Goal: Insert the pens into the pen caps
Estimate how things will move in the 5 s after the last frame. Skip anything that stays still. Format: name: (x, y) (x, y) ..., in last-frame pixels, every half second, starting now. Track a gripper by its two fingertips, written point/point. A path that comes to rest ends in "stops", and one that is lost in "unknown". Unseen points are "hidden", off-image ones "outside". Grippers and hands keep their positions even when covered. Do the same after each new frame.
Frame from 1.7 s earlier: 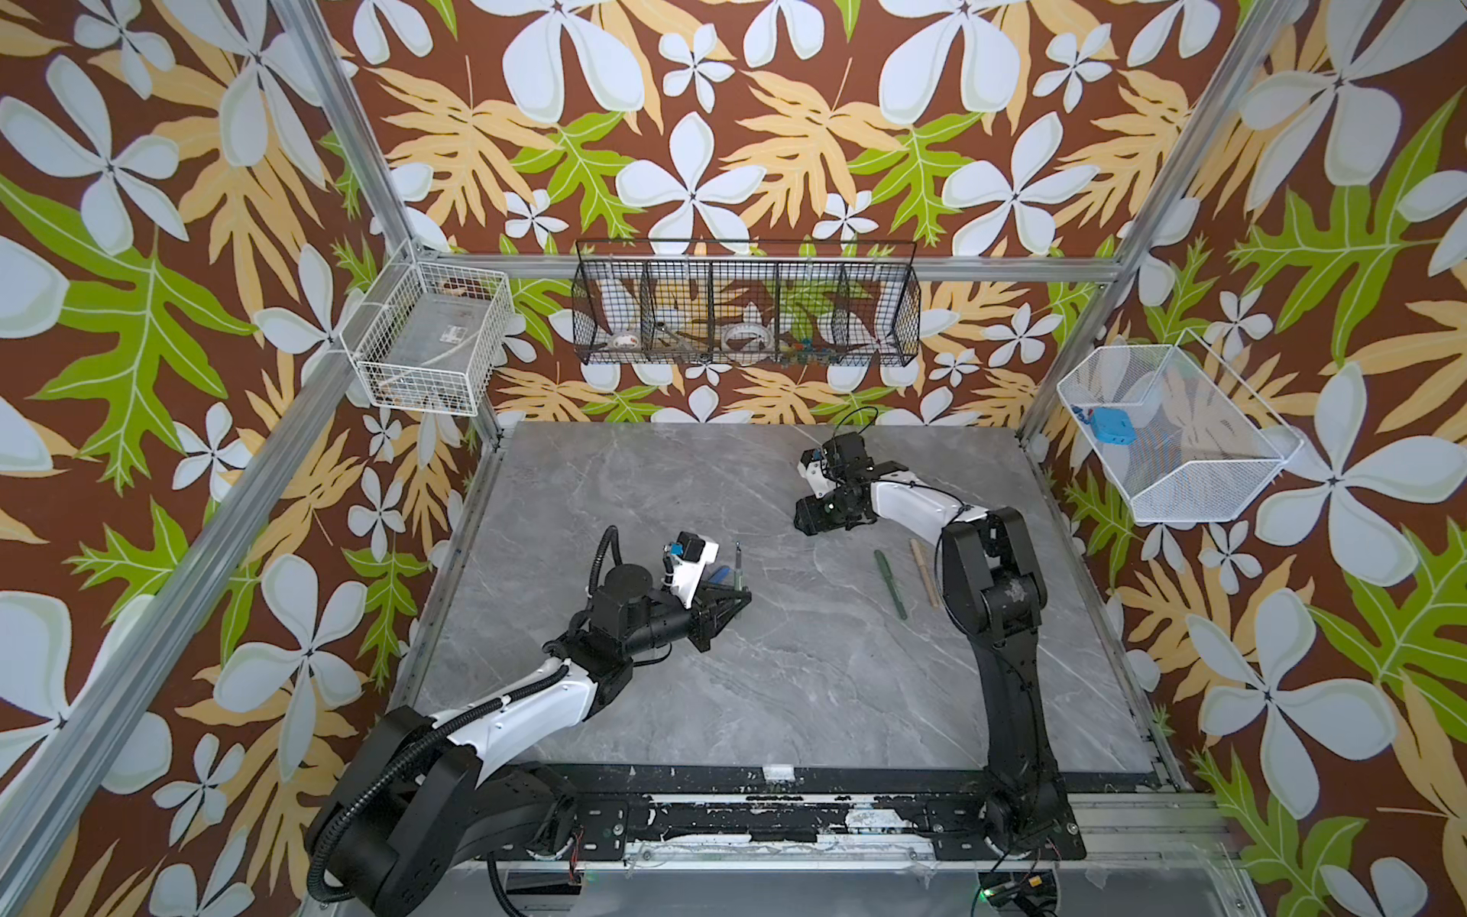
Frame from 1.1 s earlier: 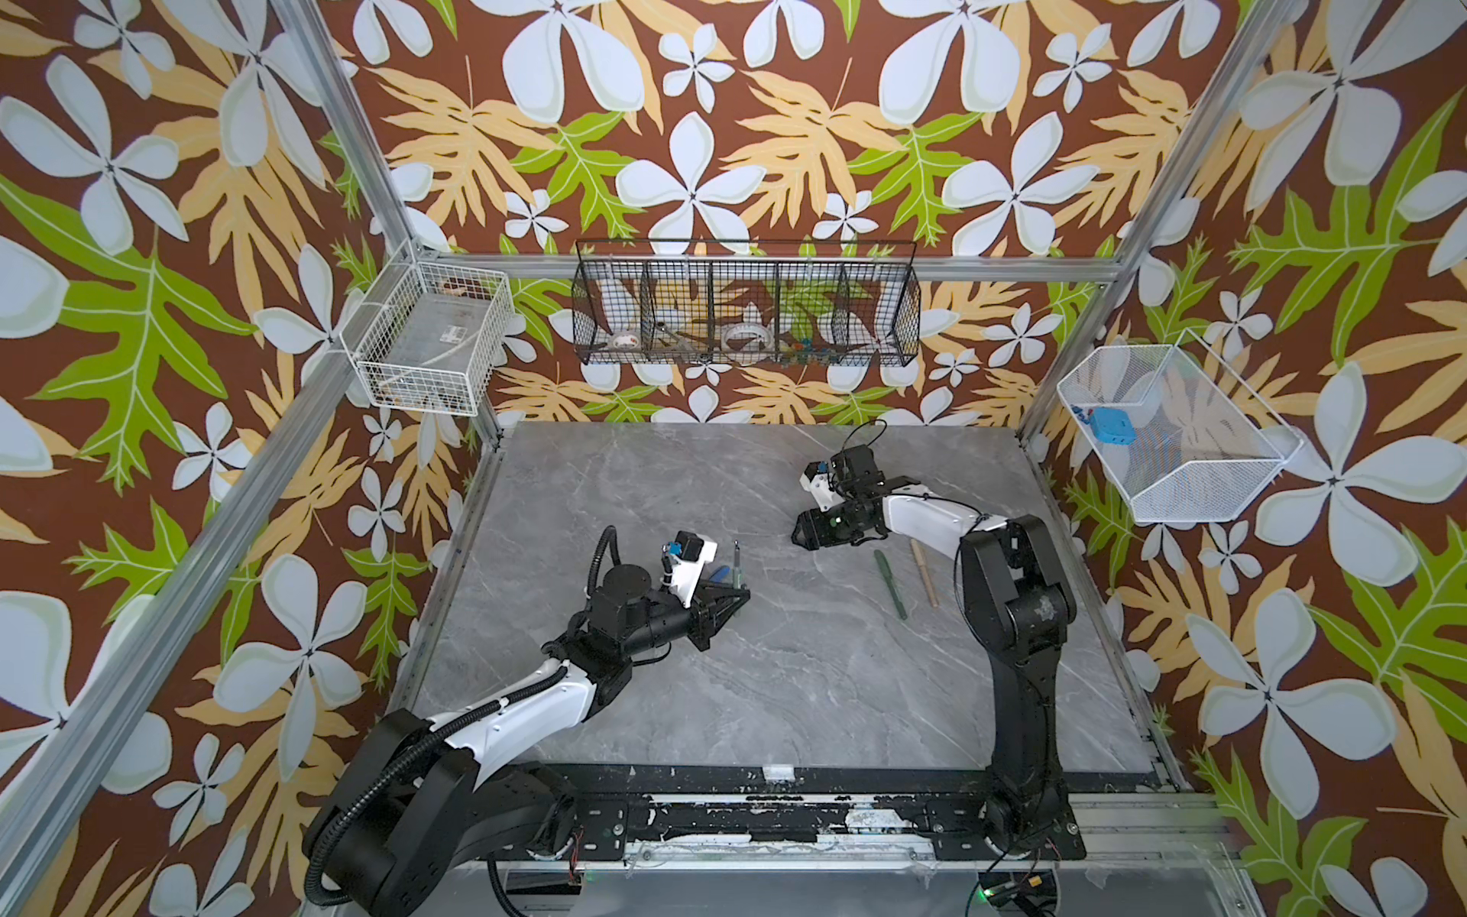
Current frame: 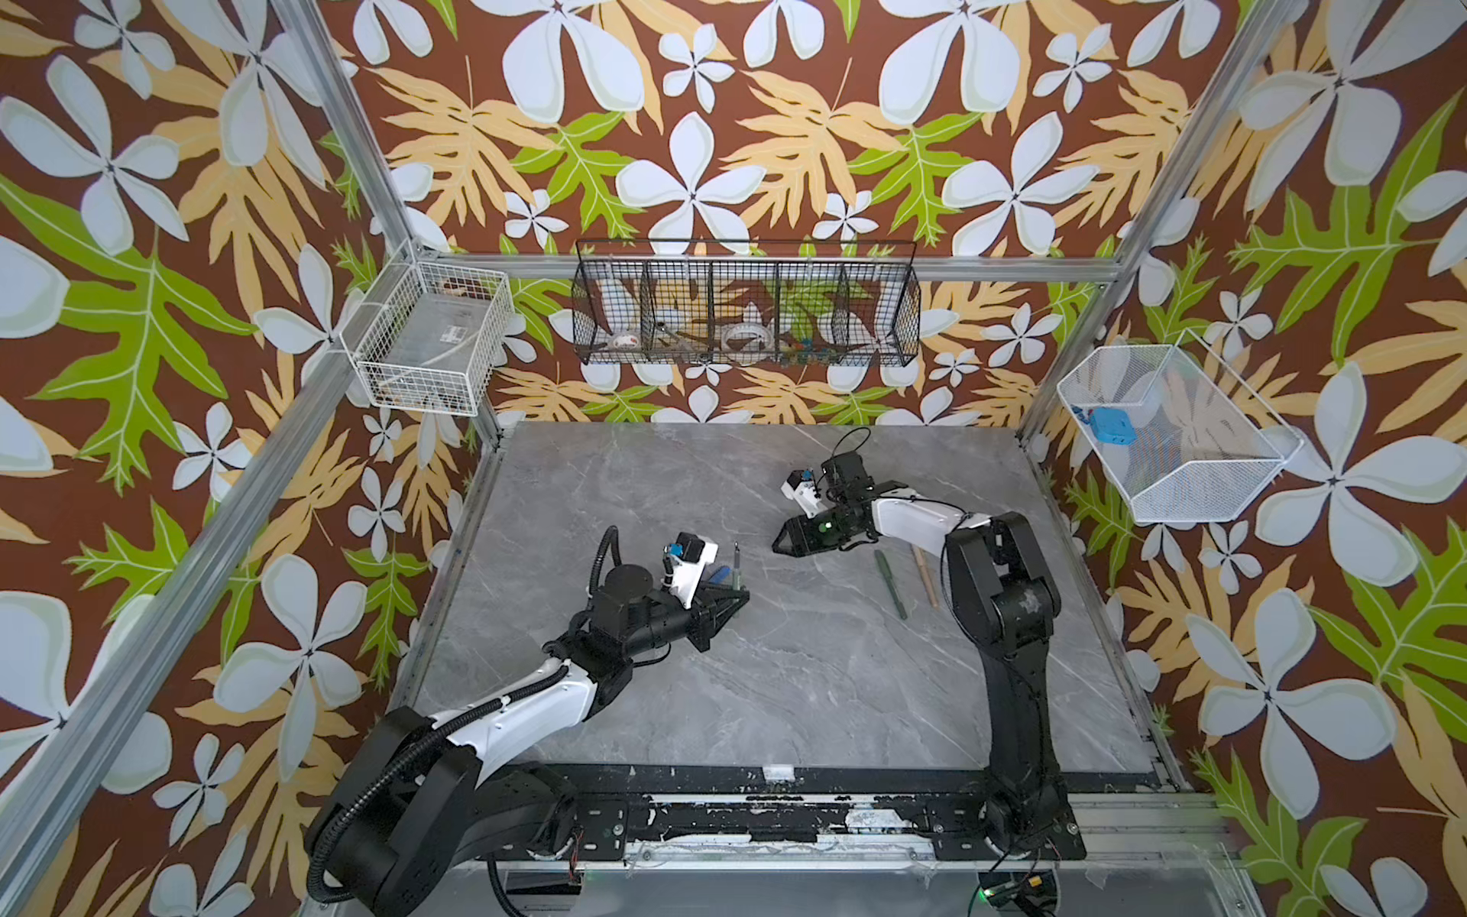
green pen cap: hidden (809, 543) (809, 543) (809, 543) (808, 543) (801, 540) (800, 530) (795, 524) (773, 524) (744, 527) (734, 535)
robot's right gripper: (774, 549)/(792, 546) (797, 534)/(821, 530) (796, 540)/(820, 533) (795, 542)/(814, 536) (802, 546)/(812, 542) (800, 549)/(806, 547) (800, 537)/(804, 535) (792, 530)/(797, 525) (767, 534)/(771, 526) (739, 536)/(742, 527) (732, 542)/(736, 533)

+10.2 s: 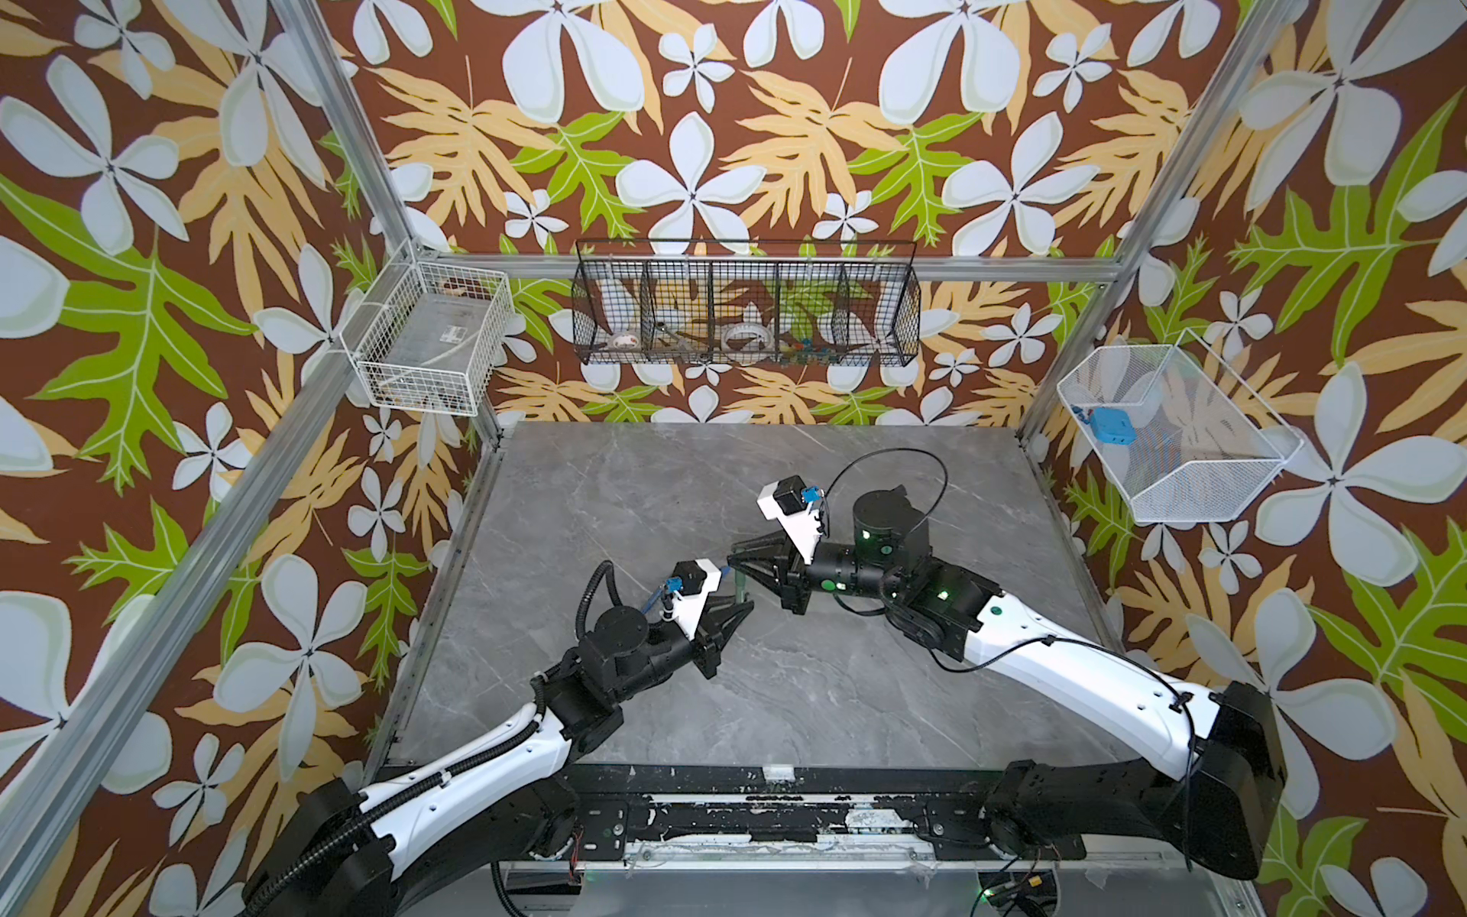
green pen: (740, 582) (740, 573) (743, 573) (744, 582) (752, 589) (763, 589) stops
green pen cap: (738, 562) (740, 552) (750, 552) (756, 561) stops
robot's left gripper: (746, 598)/(751, 604) (745, 586)/(751, 591) (748, 571)/(754, 577) (739, 593)/(745, 599) (764, 586)/(769, 591) (773, 601)/(777, 606) (780, 613)/(783, 619) (782, 616)/(786, 622) (782, 615)/(786, 621) (781, 611)/(785, 616) (771, 599)/(776, 604)
robot's right gripper: (728, 560)/(731, 555) (731, 555)/(733, 551) (746, 558)/(747, 555) (752, 579)/(753, 576) (760, 560)/(762, 556) (783, 563)/(794, 535) (774, 576)/(785, 548) (764, 584)/(774, 559) (760, 582)/(766, 564) stops

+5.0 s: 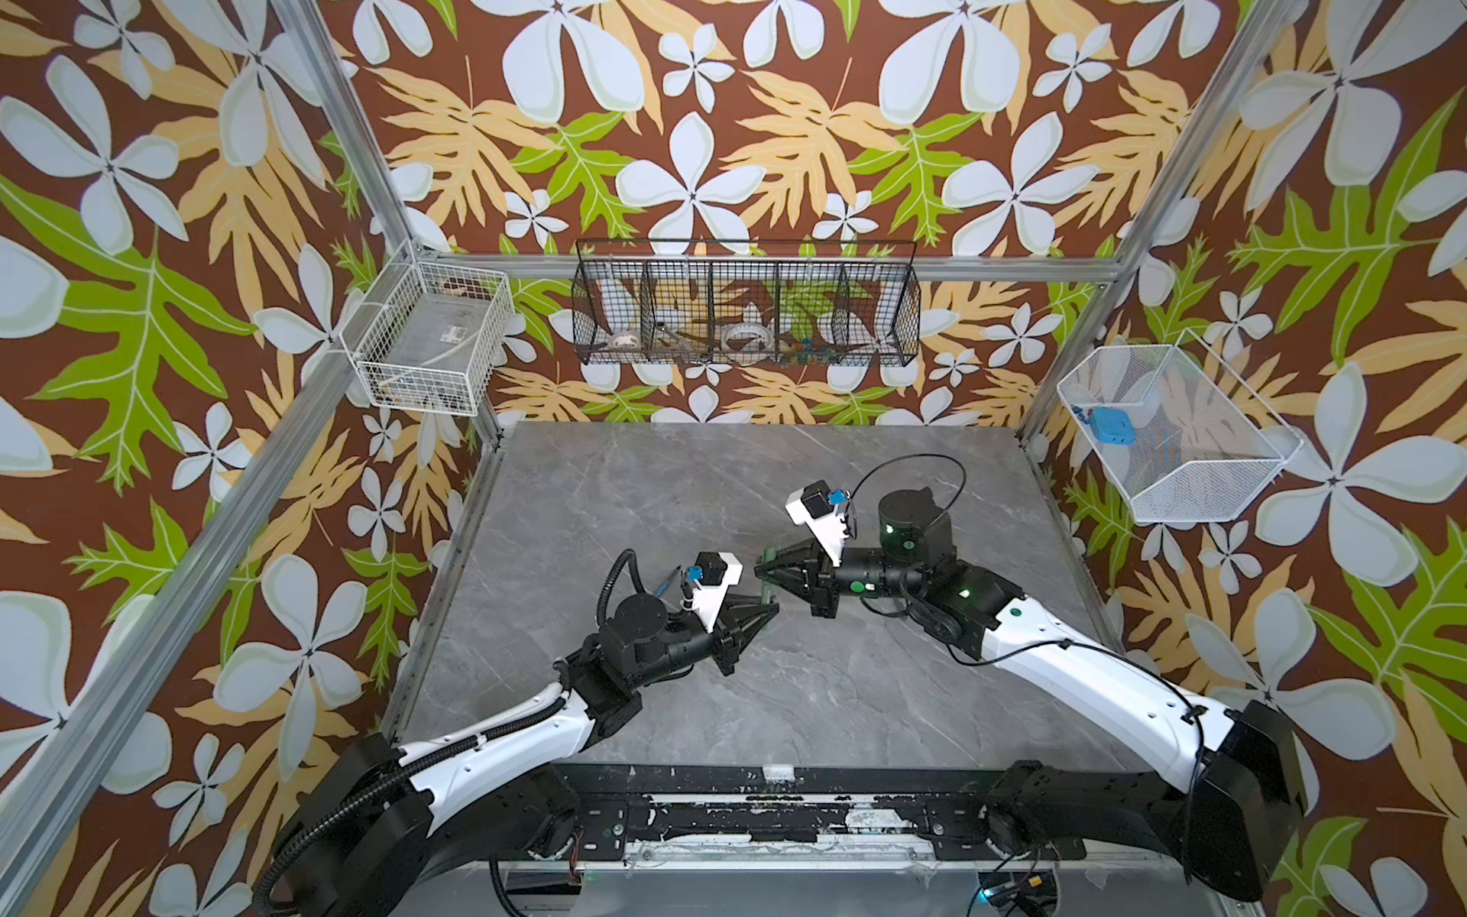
green pen: (766, 585) (759, 587) (761, 587) (786, 579) (822, 604) (850, 627) (855, 612) stops
green pen cap: (766, 562) (762, 564) (765, 561) (790, 544) (823, 564) (846, 588) stops
robot's left gripper: (771, 599)/(776, 604) (766, 592)/(771, 597) (754, 602)/(759, 608) (746, 555)/(765, 576) (717, 540)/(756, 565) (696, 543)/(744, 564) (689, 553)/(744, 576) (693, 544)/(748, 565) (681, 536)/(738, 555) (666, 531)/(724, 539) (655, 563)/(708, 568)
robot's right gripper: (758, 571)/(759, 569) (759, 571)/(760, 569) (745, 581)/(746, 579) (768, 554)/(769, 553) (818, 565)/(820, 564) (835, 595)/(837, 594) (842, 583)/(844, 583) (840, 581)/(852, 579) (840, 560)/(857, 557) (827, 578)/(842, 571) (832, 607)/(846, 598)

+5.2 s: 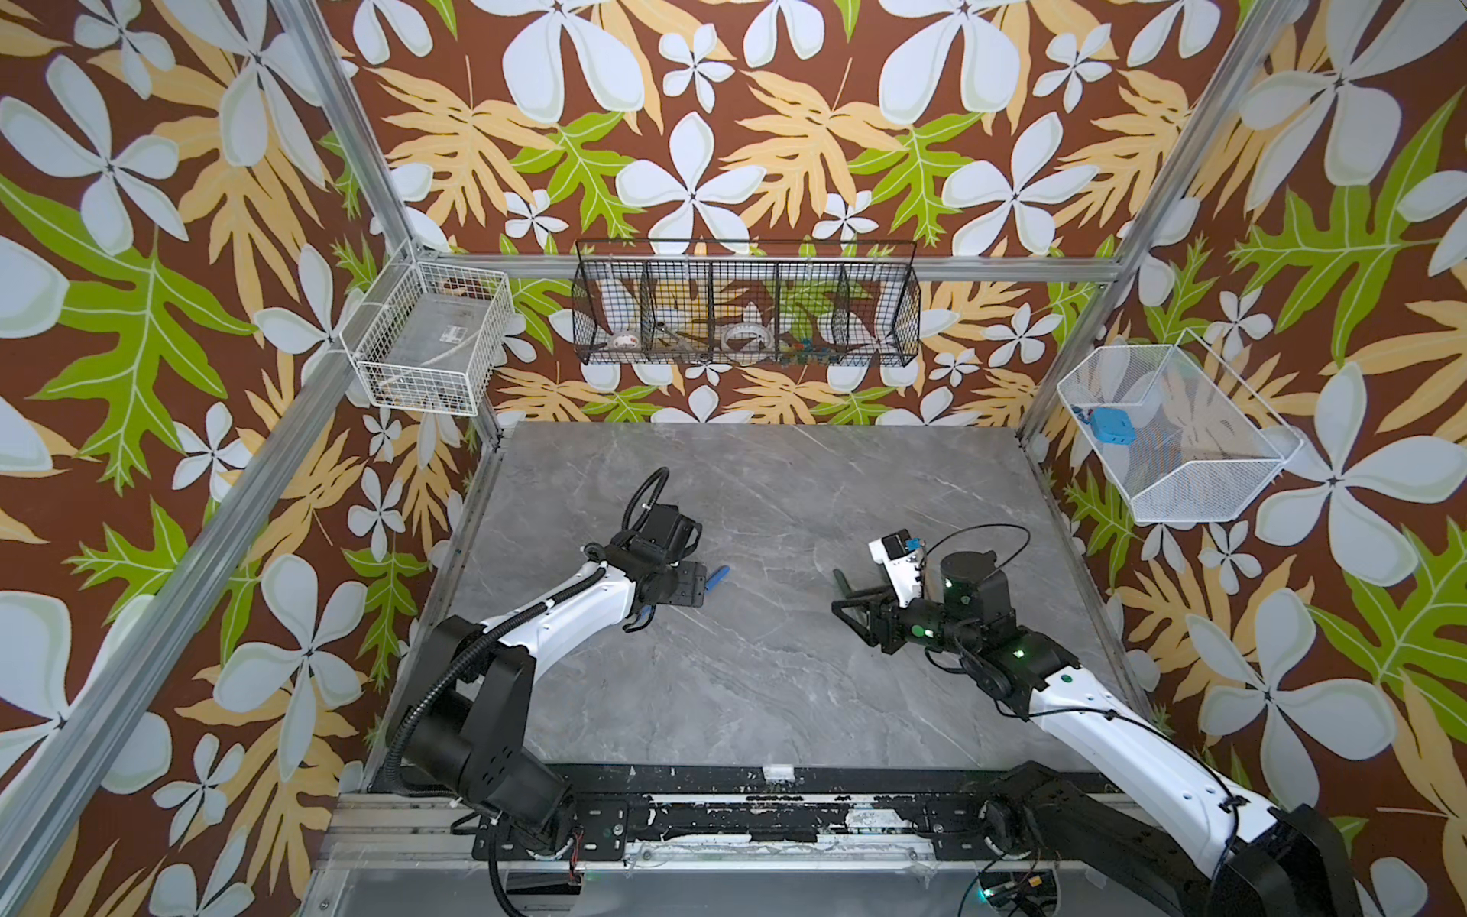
blue pen: (660, 589) hidden hidden hidden hidden hidden (694, 578) (740, 580) (747, 582) stops
robot's left gripper: (648, 581)/(697, 586) (642, 591)/(685, 595) (640, 603)/(682, 604) (649, 607)/(665, 607) (660, 612)/(673, 613) (663, 609)/(670, 610) (690, 603)/(697, 604) (731, 610)/(736, 612) (738, 611)/(743, 614) stops
robot's right gripper: (833, 607)/(847, 598) (834, 607)/(849, 599) (836, 611)/(851, 603) (832, 611)/(846, 604) (829, 607)/(843, 600) (824, 599)/(839, 594) (799, 589)/(812, 586) (764, 584)/(776, 582) (749, 577)/(761, 576) (743, 570)/(750, 570) (744, 567)/(745, 566)

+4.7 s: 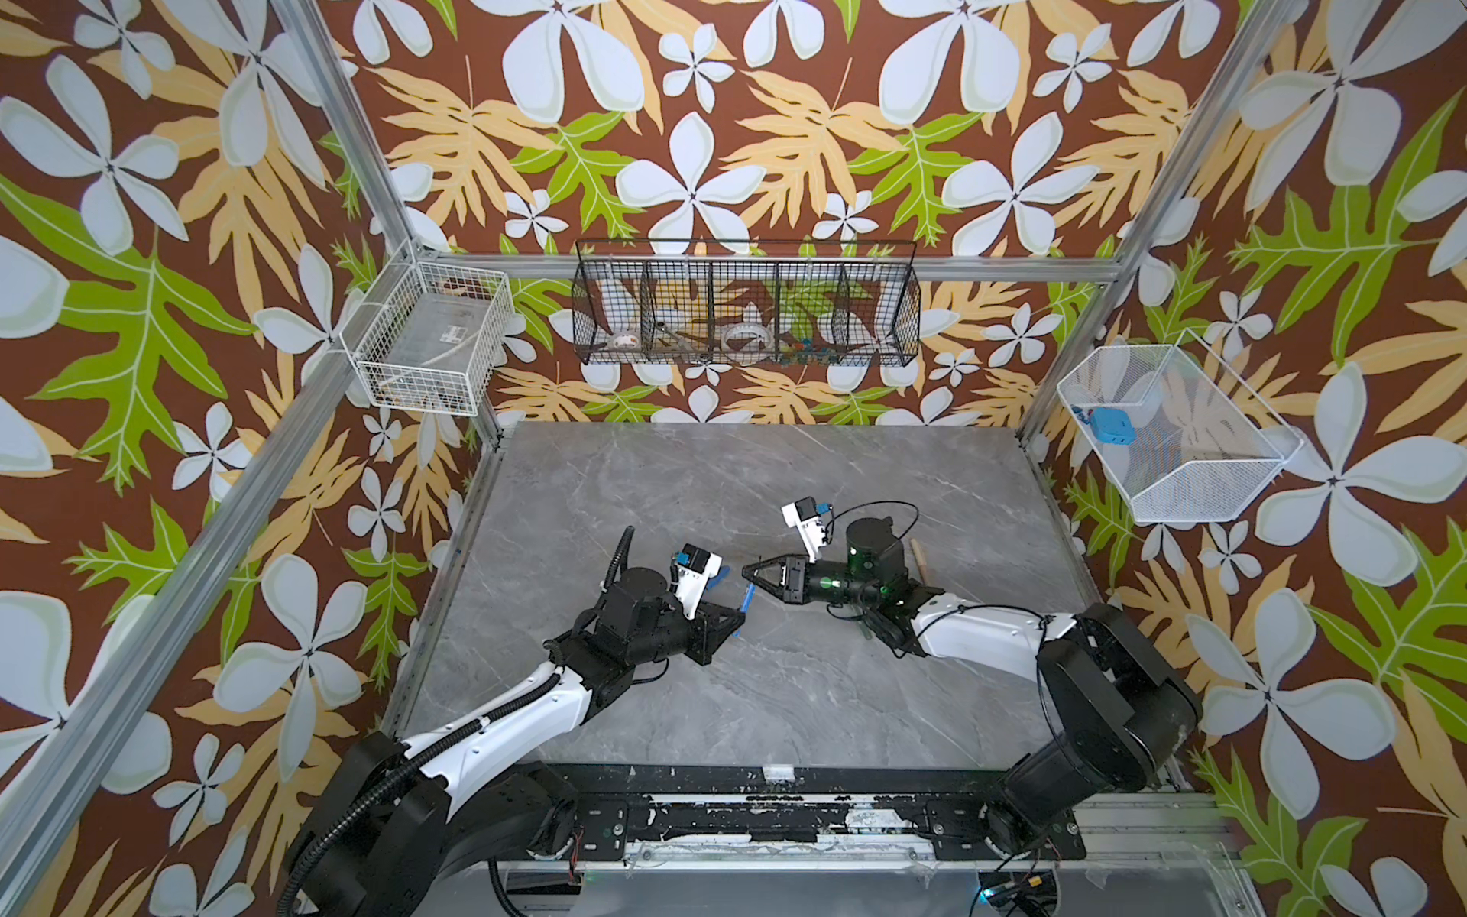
blue pen: (749, 589) (754, 587) (789, 603) (756, 609) (747, 610) (745, 613) (744, 613) (728, 591) (708, 589) stops
robot's left gripper: (739, 617)/(744, 619) (730, 601)/(758, 618) (732, 608)/(760, 639) (740, 614)/(761, 645) (748, 623)/(759, 640) (755, 631)/(759, 638) (757, 633)/(760, 637) (738, 614)/(742, 618) (719, 606)/(725, 610) stops
robot's right gripper: (744, 571)/(746, 571) (749, 563)/(749, 563) (780, 570)/(781, 569) (739, 584)/(740, 582) (731, 588)/(731, 587) (731, 596)/(731, 595) (733, 597)/(734, 595) (737, 565)/(751, 548) (726, 521)/(747, 511) (695, 562)/(713, 553) (687, 585)/(705, 575)

